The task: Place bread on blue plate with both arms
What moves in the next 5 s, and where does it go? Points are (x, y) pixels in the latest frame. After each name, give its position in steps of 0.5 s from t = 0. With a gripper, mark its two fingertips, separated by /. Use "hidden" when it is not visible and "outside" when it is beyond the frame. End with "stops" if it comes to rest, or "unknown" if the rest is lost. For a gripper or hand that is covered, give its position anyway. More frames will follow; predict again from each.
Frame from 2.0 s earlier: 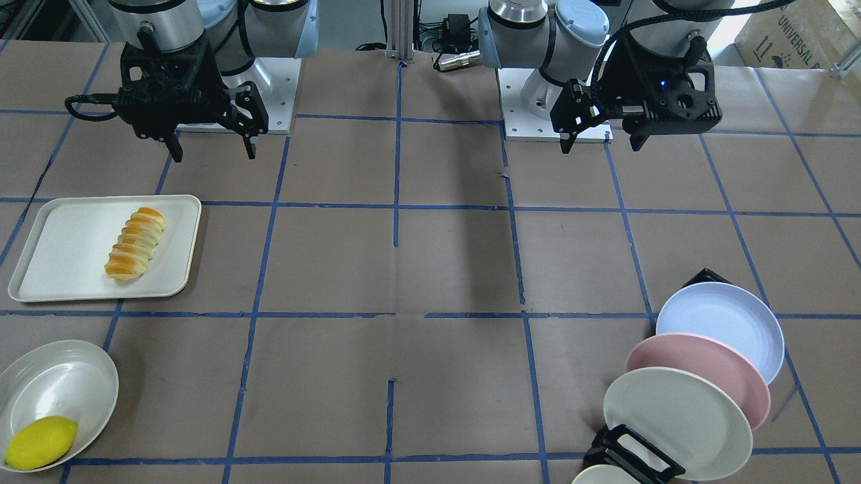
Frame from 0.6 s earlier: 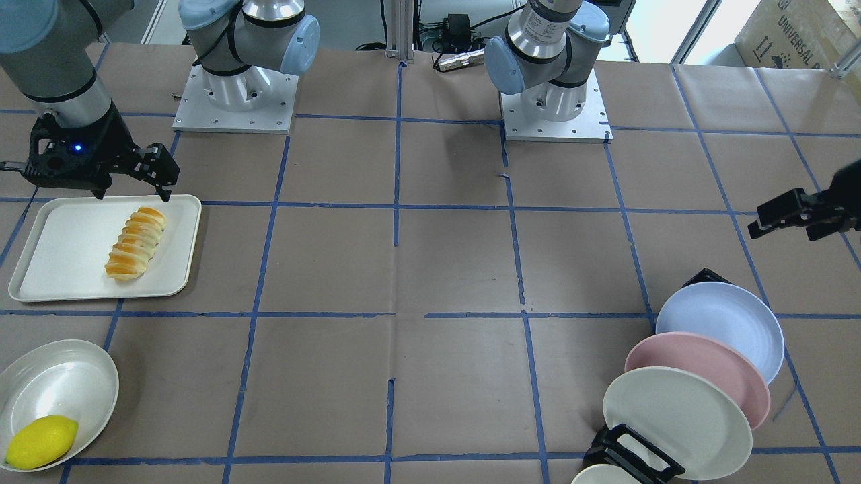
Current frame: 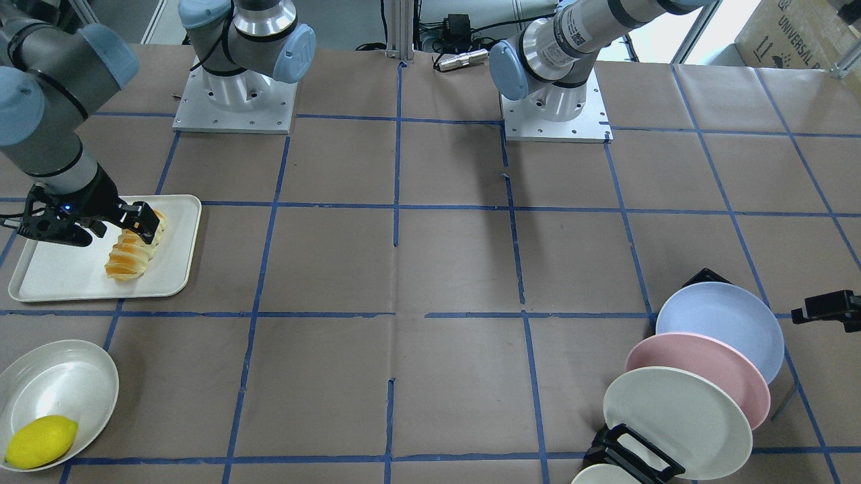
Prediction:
striped bread roll: (136, 243) (136, 243) (135, 241) (133, 238) (130, 233) (108, 204) (142, 190) (177, 176) (228, 192) (298, 246) (361, 294)
light blue plate: (720, 336) (720, 336) (724, 330) (728, 323) (731, 311) (719, 257) (598, 274) (473, 292) (404, 307) (402, 316) (401, 323)
robot's left gripper: (842, 324)/(795, 316) (808, 352)/(768, 344) (781, 352)/(759, 348) (775, 347)/(773, 346) (788, 318)/(786, 317) (752, 247)/(750, 246) (625, 243)/(622, 243) (503, 289)/(501, 289) (445, 318)/(442, 317) (508, 328)/(471, 322) (611, 247)/(549, 245)
robot's right gripper: (150, 239)/(107, 233) (142, 265)/(103, 257) (159, 261)/(121, 253) (156, 259)/(130, 255) (139, 249)/(127, 248) (99, 199)/(87, 198) (84, 152)/(74, 151) (162, 164)/(152, 164) (242, 210)/(234, 211) (311, 262)/(303, 264) (362, 300)/(355, 301)

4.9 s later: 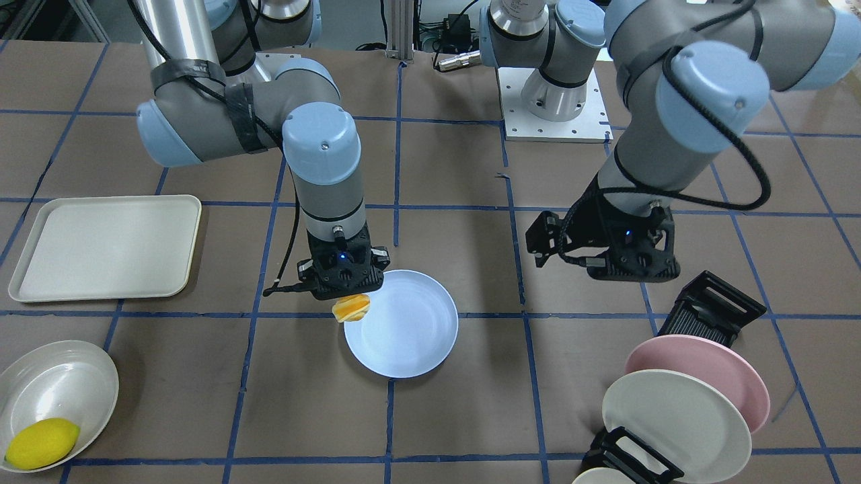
striped bread roll: (352, 288) (390, 318) (398, 326) stops
robot's left gripper: (595, 267)/(535, 264) (629, 183)/(564, 182) (632, 172)/(566, 170) (632, 172)/(566, 171) (632, 172)/(566, 170) (647, 171)/(583, 172) stops
robot's right gripper: (352, 292)/(344, 294) (393, 324)/(385, 325) (408, 340)/(401, 341) (408, 334)/(402, 335) (426, 325)/(391, 332) (430, 316)/(379, 326) (374, 319)/(309, 323) (242, 297)/(167, 294) (205, 221)/(136, 220) (209, 193)/(140, 188) (236, 189)/(164, 188)

